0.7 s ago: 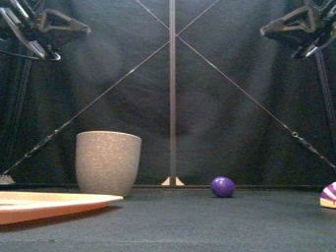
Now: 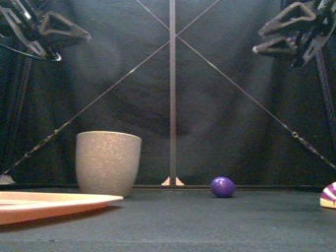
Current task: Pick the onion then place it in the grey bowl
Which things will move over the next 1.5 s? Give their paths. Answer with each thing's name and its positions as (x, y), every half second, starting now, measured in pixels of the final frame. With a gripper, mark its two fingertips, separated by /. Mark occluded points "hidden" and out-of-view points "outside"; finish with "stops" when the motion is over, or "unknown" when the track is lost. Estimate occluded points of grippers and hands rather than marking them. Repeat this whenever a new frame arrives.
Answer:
robot's left gripper: (88, 38)/(88, 38) (90, 42)/(90, 41) (89, 46)/(89, 45) (89, 48)/(89, 48)
robot's right gripper: (261, 29)/(253, 54) (275, 80)/(270, 113) outside/(328, 163) outside/(330, 191)

